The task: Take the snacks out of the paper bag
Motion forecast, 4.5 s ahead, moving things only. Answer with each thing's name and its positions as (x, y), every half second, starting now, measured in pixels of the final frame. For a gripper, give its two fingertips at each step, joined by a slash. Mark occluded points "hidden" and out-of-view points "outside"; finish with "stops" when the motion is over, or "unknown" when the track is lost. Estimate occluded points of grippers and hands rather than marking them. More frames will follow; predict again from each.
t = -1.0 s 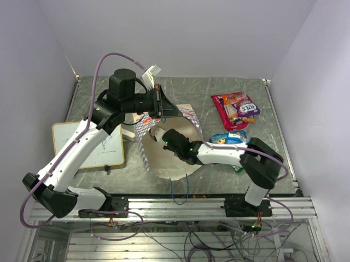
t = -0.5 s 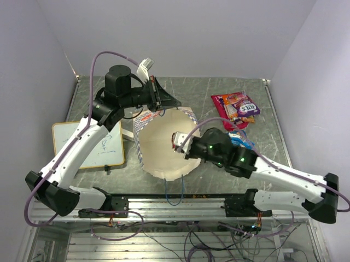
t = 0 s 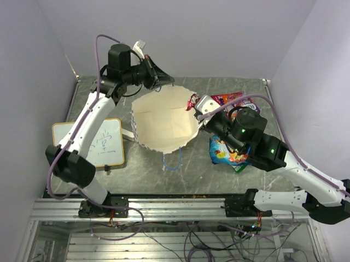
blue checkered paper bag: (165, 120) (163, 109) stops
small red snack packet: (193, 103) (210, 102) hidden hidden hidden hidden hidden (244, 101) stops
robot's left gripper: (174, 80)/(174, 80) (179, 74)/(179, 74) (172, 66)/(174, 63) (155, 65)/(164, 53) (137, 66)/(148, 55) (128, 73)/(140, 63) (128, 74)/(140, 64) (126, 77)/(139, 68) (112, 79)/(128, 73) (83, 77)/(105, 72)
robot's right gripper: (194, 105)/(195, 104) (212, 102)/(213, 101) (232, 109)/(233, 109) (244, 118)/(245, 118) (243, 102)/(243, 102) (243, 101)/(244, 100) (235, 103)/(244, 102) (229, 93)/(249, 90) (220, 71)/(242, 72) (252, 61)/(276, 67)

